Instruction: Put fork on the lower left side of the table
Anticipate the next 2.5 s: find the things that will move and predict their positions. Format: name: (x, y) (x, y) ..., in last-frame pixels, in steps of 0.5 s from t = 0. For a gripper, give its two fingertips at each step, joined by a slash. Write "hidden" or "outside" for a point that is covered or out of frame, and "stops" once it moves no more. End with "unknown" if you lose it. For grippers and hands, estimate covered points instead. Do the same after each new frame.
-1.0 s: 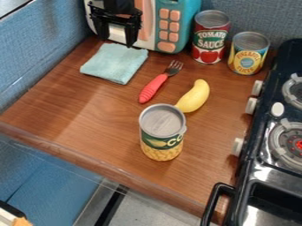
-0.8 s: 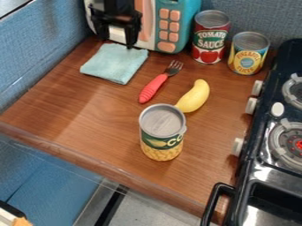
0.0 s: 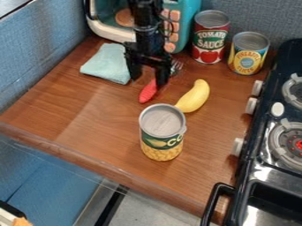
fork with red handle: (159, 82) (161, 83) (161, 85) (130, 91) (99, 97) (75, 101)
black robot gripper: (134, 79)/(160, 87) (147, 87)/(162, 94) (148, 89)/(160, 95) (117, 95)/(129, 102) (85, 102)/(97, 108) (60, 107)/(72, 114)

